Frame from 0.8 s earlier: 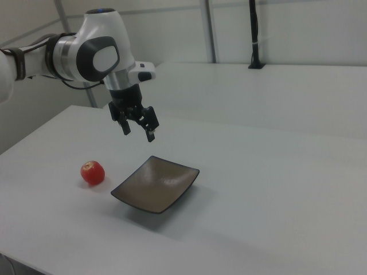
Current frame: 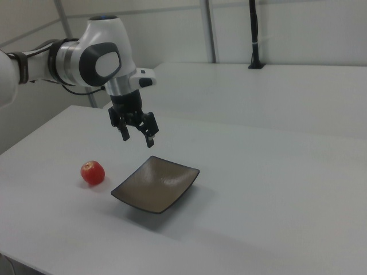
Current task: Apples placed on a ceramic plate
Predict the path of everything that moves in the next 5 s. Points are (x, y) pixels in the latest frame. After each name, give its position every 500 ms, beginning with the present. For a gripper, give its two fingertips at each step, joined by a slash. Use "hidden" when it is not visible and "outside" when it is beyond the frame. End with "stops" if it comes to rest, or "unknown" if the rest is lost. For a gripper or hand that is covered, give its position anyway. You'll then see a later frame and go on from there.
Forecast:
red apple: (92, 173) (92, 173) (92, 173) (94, 170) (100, 162) (106, 154) (123, 154) (136, 160) (143, 171) (148, 179) (151, 181)
gripper: (151, 146)/(129, 141) (133, 150)/(110, 146) (105, 150)/(84, 146) (102, 166)/(82, 164) (101, 170)/(87, 168) (110, 156)/(96, 153) (133, 143)/(119, 141) (147, 161)/(132, 159) (156, 173)/(141, 172) (159, 173)/(138, 171) (159, 161)/(137, 159)

